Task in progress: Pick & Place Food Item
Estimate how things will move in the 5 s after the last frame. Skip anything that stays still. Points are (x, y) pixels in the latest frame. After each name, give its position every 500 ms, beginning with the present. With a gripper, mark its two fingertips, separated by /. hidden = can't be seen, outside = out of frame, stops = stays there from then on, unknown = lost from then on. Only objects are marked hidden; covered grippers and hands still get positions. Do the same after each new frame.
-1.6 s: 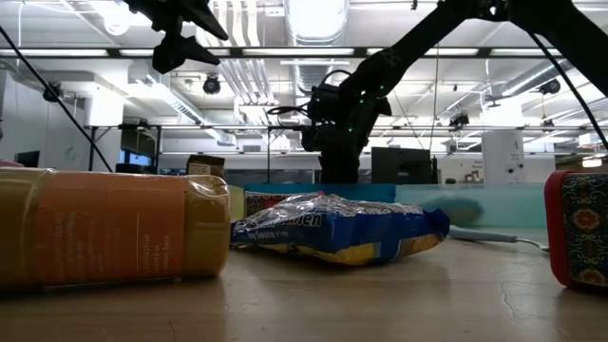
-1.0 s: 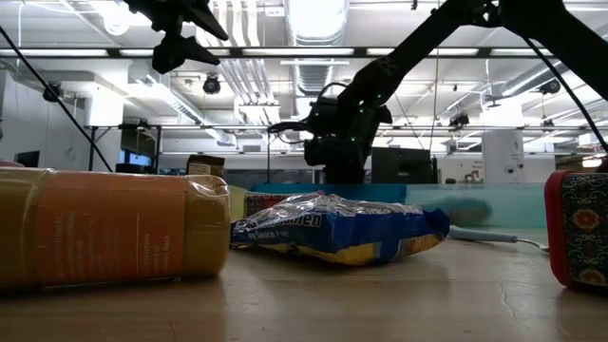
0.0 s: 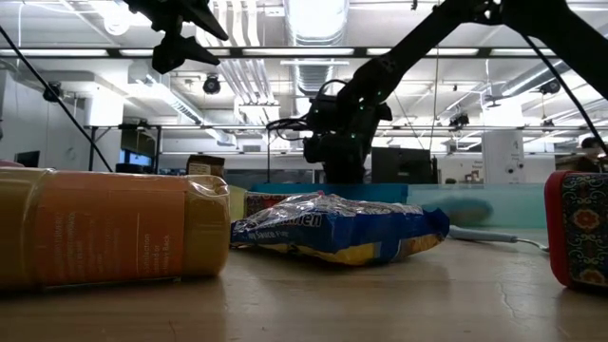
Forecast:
robot's left gripper: (219, 64)/(226, 40) (219, 63)/(226, 39) (210, 54)/(216, 26) (156, 64)/(164, 35) (127, 120)/(134, 97) (105, 161)/(118, 144) (75, 198)/(91, 189) (87, 224)/(99, 221) (80, 253)/(87, 257) (77, 252)/(78, 252) (154, 168)/(156, 166)
robot's right gripper: (325, 211)/(326, 214) (320, 203)/(324, 211) (330, 142)/(334, 152) (381, 98)/(388, 107) (413, 89)/(422, 102) (415, 78)/(422, 93) (416, 63)/(414, 85) stops

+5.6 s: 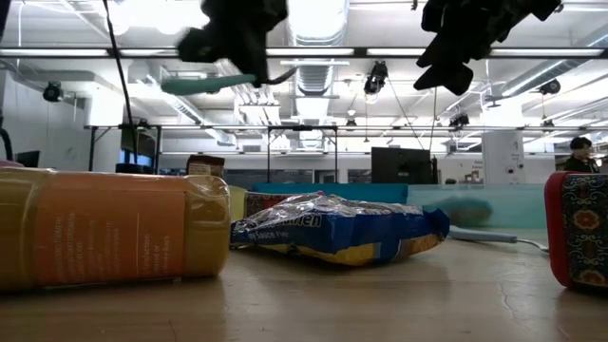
blue plastic bin: (330, 205) (330, 205) (330, 205) (330, 205) (320, 205) (301, 205) (292, 205) (288, 201) stops
teal-handled spoon: (226, 83) (263, 117) (284, 129) (294, 152) (300, 167) (290, 180) (284, 188) hidden hidden hidden hidden
patterned tin with red label: (283, 215) (283, 215) (283, 215) (283, 215) (283, 215) (283, 215) (283, 215) (275, 216) stops
brown carton: (204, 193) (204, 193) (204, 193) (204, 193) (204, 193) (200, 193) (192, 193) stops
dark-lidded container: (135, 196) (135, 196) (135, 196) (135, 196) (135, 196) (132, 196) (126, 196) stops
robot's left gripper: (261, 86)/(264, 85) (281, 111)/(282, 110) (298, 122)/(299, 121) (310, 151)/(310, 151) (309, 166)/(310, 165) (291, 179)/(291, 179) (282, 189)/(283, 189) (259, 202)/(259, 202) (261, 202)/(261, 202) (261, 202)/(260, 201) (255, 202)/(254, 202)
robot's right gripper: (418, 65)/(415, 86) (415, 60)/(415, 81) (404, 63)/(408, 82) (399, 60)/(405, 79) stops

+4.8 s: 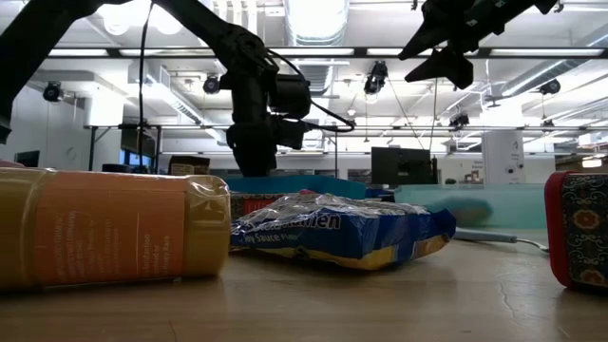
robot's left gripper: (261, 202)/(260, 201) (255, 202)/(252, 202) (251, 203)/(248, 203) (251, 203)/(248, 203) (251, 203)/(247, 203) (256, 203)/(243, 203) (263, 156)/(257, 156) (219, 149)/(219, 149) (239, 179)/(239, 179) (264, 186)/(264, 186) (286, 195)/(286, 195)

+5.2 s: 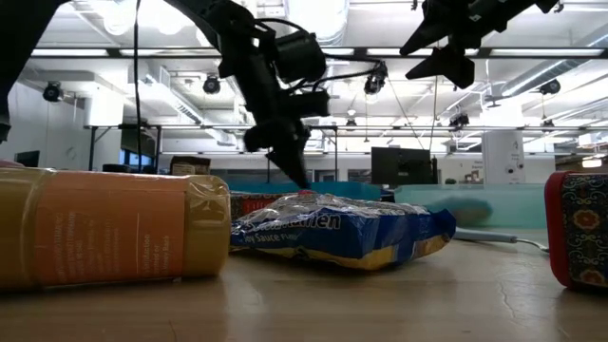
robot's left gripper: (307, 186)/(307, 186) (295, 161)/(295, 161) (236, 171)/(233, 168) (202, 186)/(204, 184) (216, 178)/(222, 180) (213, 184)/(212, 186) (211, 200)/(206, 204) (215, 198)/(210, 204) (207, 207)/(200, 223) (199, 221)/(194, 233) (201, 220)/(201, 221)
robot's right gripper: (401, 54)/(406, 76) (401, 54)/(406, 76) (402, 53)/(405, 75) (404, 49)/(406, 72) (416, 57)/(416, 79) (425, 55)/(423, 78) (436, 47)/(433, 70) (437, 46)/(434, 69) (441, 49)/(437, 72) stops

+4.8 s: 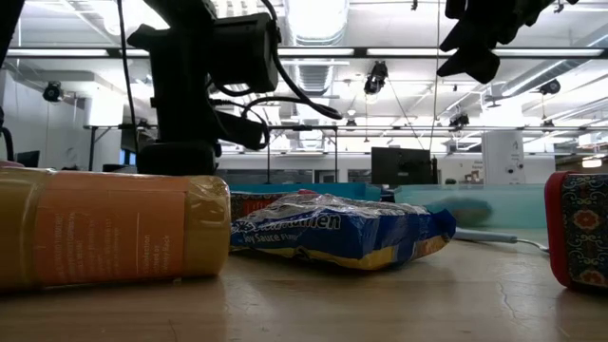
yellow snack bag: hidden (162, 183) (193, 87) (243, 48) (292, 9) (303, 2) (303, 2) (304, 2) (305, 2) (322, 8) (331, 28)
robot's left gripper: (197, 225)/(197, 227) (219, 183)/(219, 184) (253, 86)/(253, 86) outside outside outside outside outside outside outside outside
robot's right gripper: (441, 50)/(438, 73) (442, 50)/(438, 73) (444, 13)/(430, 39) outside outside outside outside outside outside outside outside

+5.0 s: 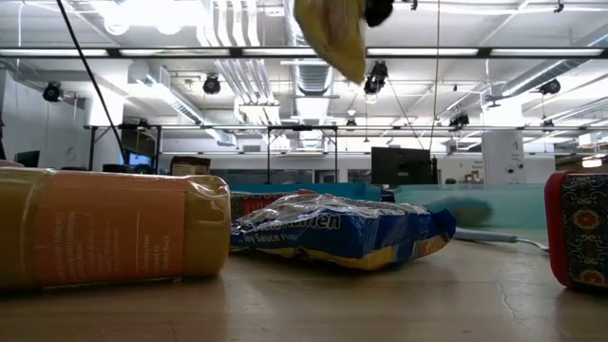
yellow snack bag: (331, 28) (369, 73) (424, 116) (451, 152) (454, 173) (455, 182) stops
robot's left gripper: outside outside outside outside outside outside outside outside (256, 4)/outside (258, 11)/outside (285, 26)/outside
robot's right gripper: outside (377, 47)/(377, 47) (427, 92)/(427, 92) (452, 125)/(452, 125) (454, 149)/(454, 149) (450, 173)/(450, 173) (451, 175)/(451, 175) (443, 172)/(454, 176) (441, 153)/(458, 156) (453, 112)/(464, 121) (496, 79)/(505, 95)

